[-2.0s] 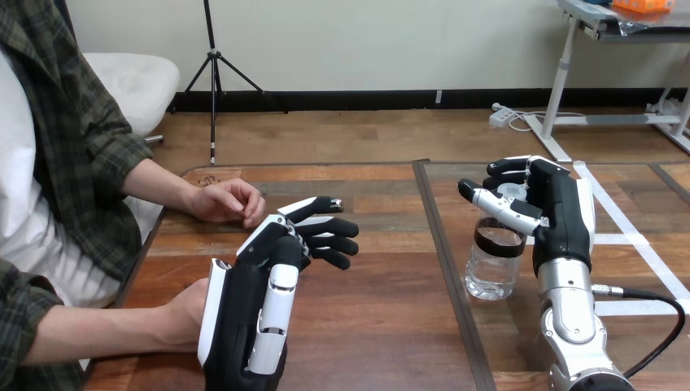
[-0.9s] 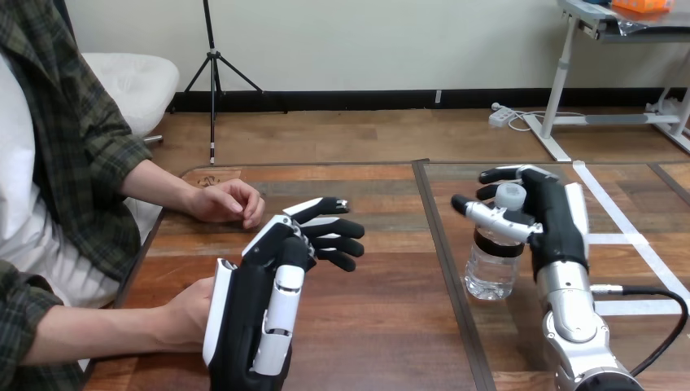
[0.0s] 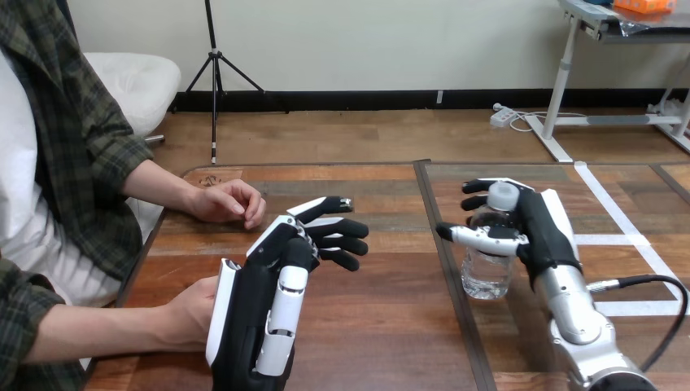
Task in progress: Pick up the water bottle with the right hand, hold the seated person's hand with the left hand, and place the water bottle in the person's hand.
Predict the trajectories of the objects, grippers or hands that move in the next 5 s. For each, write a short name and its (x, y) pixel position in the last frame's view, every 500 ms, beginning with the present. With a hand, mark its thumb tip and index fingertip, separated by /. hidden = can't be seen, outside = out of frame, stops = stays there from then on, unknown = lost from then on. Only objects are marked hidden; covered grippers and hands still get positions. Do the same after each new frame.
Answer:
right robot hand: (438, 228)/(461, 188) (448, 251)/(483, 198) (453, 266)/(492, 211) (460, 266)/(496, 216) (468, 258)/(499, 212) (474, 246)/(502, 203) (472, 239)/(500, 200) (467, 237)/(496, 202) stops

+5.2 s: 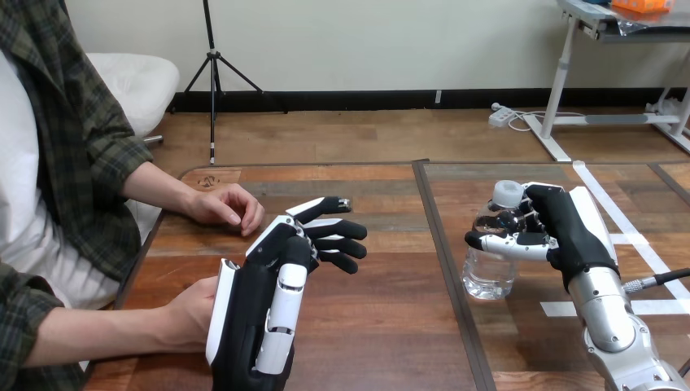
clear water bottle: (495, 242) (494, 244) (491, 243) (489, 237) (488, 228) (488, 225) (490, 211) (490, 198) (486, 193) (480, 195) (473, 196)
right robot hand: (467, 238)/(495, 203) (465, 240)/(491, 207) (460, 241)/(485, 207) (459, 234)/(484, 202) (458, 227)/(483, 194) (459, 223)/(483, 190) (460, 208)/(484, 176) (459, 197)/(483, 162) (453, 193)/(478, 157) (448, 196)/(472, 158) (441, 199)/(463, 159)
human hand on the left: (238, 223)/(244, 233) (238, 223)/(244, 234) (236, 226)/(243, 234) (235, 226)/(241, 237) (230, 221)/(239, 234) (224, 218)/(236, 235) (224, 219)/(236, 236) (226, 222)/(236, 237) stops

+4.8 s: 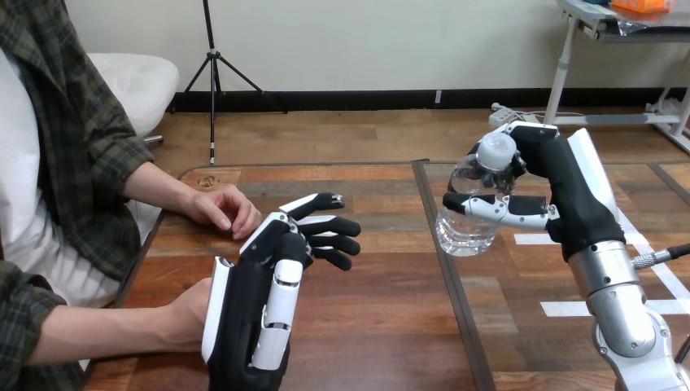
clear water bottle: (477, 197) (468, 195) (461, 196) (453, 206) (447, 217) (442, 215) (440, 216) (440, 219) (440, 222) stops
left robot hand: (292, 235)/(344, 201) (304, 233)/(338, 189) (336, 266)/(334, 189) (302, 323)/(288, 212) (248, 353)/(243, 239) (218, 366)/(215, 256) (199, 380)/(195, 277) (188, 389)/(186, 297) (179, 389)/(183, 301) (170, 385)/(162, 290) (147, 366)/(135, 288)
right robot hand: (444, 200)/(467, 160) (436, 198)/(458, 158) (428, 201)/(449, 159) (421, 212)/(441, 169) (415, 223)/(435, 178) (409, 222)/(430, 176) (408, 223)/(428, 176) (408, 225)/(428, 179) (408, 228)/(428, 182) stops

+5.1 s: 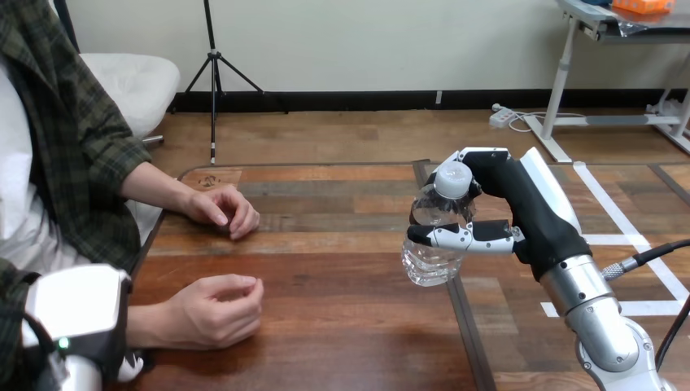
left robot hand: (142, 361)/(129, 288) (143, 359)/(134, 286) (139, 357)/(127, 286) (136, 357)/(126, 289) (139, 348)/(127, 285) (144, 340)/(134, 282) (150, 335)/(141, 282) (156, 332)/(149, 283) (163, 329)/(157, 284) (170, 328)/(165, 284) (178, 327)/(172, 283)
human hand on the left: (225, 223)/(234, 238) (230, 225)/(238, 238) (231, 226)/(239, 239) (232, 226)/(239, 240) (232, 227)/(240, 240) (234, 229)/(240, 241) (235, 230)/(242, 241) (237, 232)/(243, 242) stops
human hand on the right: (254, 281)/(260, 281) (260, 274)/(265, 277) (263, 279)/(269, 279) (263, 287)/(269, 285) (258, 279)/(264, 276) (257, 267)/(264, 264) (261, 267)/(268, 264) (266, 270)/(272, 267) (271, 274)/(276, 270) (275, 271)/(282, 268) (279, 267)/(288, 264)

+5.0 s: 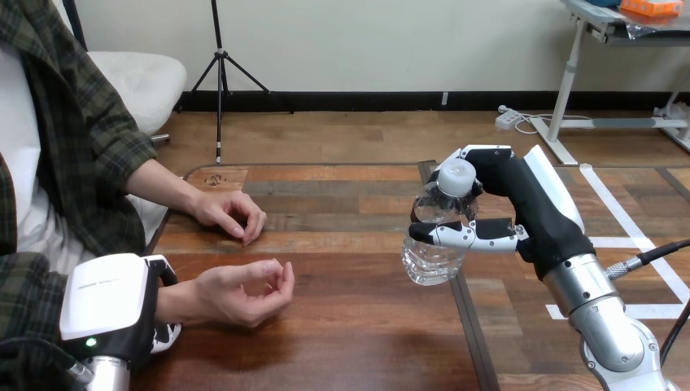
left robot hand: (178, 327)/(172, 283) (179, 326)/(174, 283) (189, 324)/(181, 280) (214, 318)/(203, 273) (238, 312)/(224, 266) (260, 305)/(243, 257) (276, 296)/(257, 247) (290, 288)/(270, 239) (301, 284)/(282, 236) (310, 283)/(291, 236) (318, 287)/(299, 237)
human hand on the right: (279, 267)/(288, 264) (279, 264)/(288, 260) (285, 261)/(292, 259) (300, 249)/(309, 248) (315, 237)/(326, 236) (329, 224)/(342, 223) (345, 212)/(359, 214) (360, 205)/(385, 217) (373, 199)/(418, 238) (383, 193)/(452, 267) (390, 192)/(468, 281)

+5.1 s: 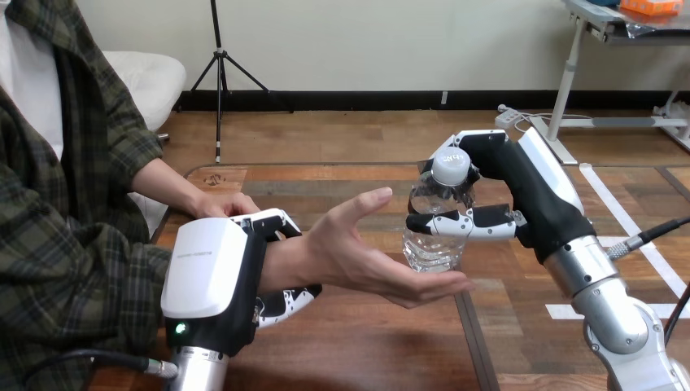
clear water bottle: (439, 215) (432, 212) (426, 210) (415, 203) (413, 205) (413, 215) stops
left robot hand: (319, 288)/(301, 238) (325, 289)/(306, 239) (330, 291)/(310, 240) (332, 292)/(313, 241) (333, 292)/(314, 242) (335, 293)/(317, 243) (339, 295)/(321, 243) stops
right robot hand: (406, 221)/(420, 170) (401, 221)/(414, 169) (396, 221)/(408, 168) (385, 219)/(397, 164) (381, 228)/(389, 171) (379, 242)/(388, 182) (378, 244)/(388, 182) stops
human hand on the right: (391, 192)/(470, 283) (395, 192)/(477, 279) (398, 191)/(484, 275) (397, 191)/(482, 273) (381, 192)/(481, 264) (374, 192)/(460, 259) (377, 185)/(445, 258) (376, 187)/(442, 258) stops

